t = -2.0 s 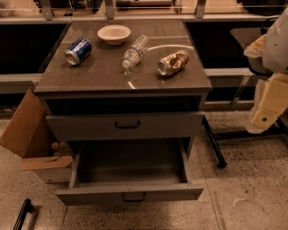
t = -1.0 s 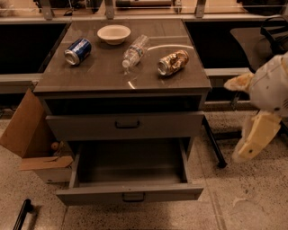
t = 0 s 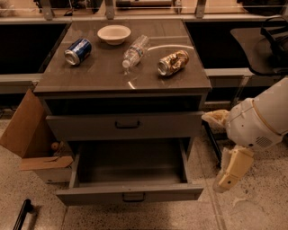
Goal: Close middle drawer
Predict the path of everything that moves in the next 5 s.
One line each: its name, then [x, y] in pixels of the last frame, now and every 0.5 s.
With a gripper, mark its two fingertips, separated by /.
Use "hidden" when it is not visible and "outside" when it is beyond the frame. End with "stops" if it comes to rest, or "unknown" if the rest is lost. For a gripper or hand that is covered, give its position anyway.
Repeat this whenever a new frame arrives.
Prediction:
robot gripper: [202, 117]/[218, 190] [185, 137]/[201, 207] [171, 159]/[188, 228] [169, 162]/[187, 228] [166, 172]/[184, 228] [163, 184]/[182, 228] [161, 198]/[179, 228] [166, 216]/[173, 228] [168, 222]/[171, 228] [168, 221]/[171, 225] [169, 215]/[172, 219]

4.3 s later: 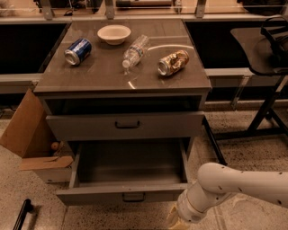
gray drawer with black handle: [130, 173] [130, 173] [130, 173] [130, 173] [130, 173] [130, 170] [130, 168] [130, 165] [130, 159] stops
robot gripper: [167, 223]/[170, 227] [169, 217]/[172, 221] [170, 211]/[173, 215] [171, 205]/[175, 208] [172, 200]/[175, 204] [172, 196]/[174, 199] [171, 192]/[174, 196] [173, 187]/[175, 190] [173, 178]/[176, 181] [173, 178]/[176, 181] [174, 175]/[177, 178]

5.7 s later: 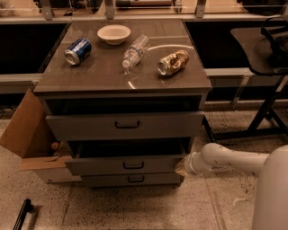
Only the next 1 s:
robot gripper: [176, 169]/[178, 172] [175, 161]/[178, 164] [176, 163]/[179, 166]

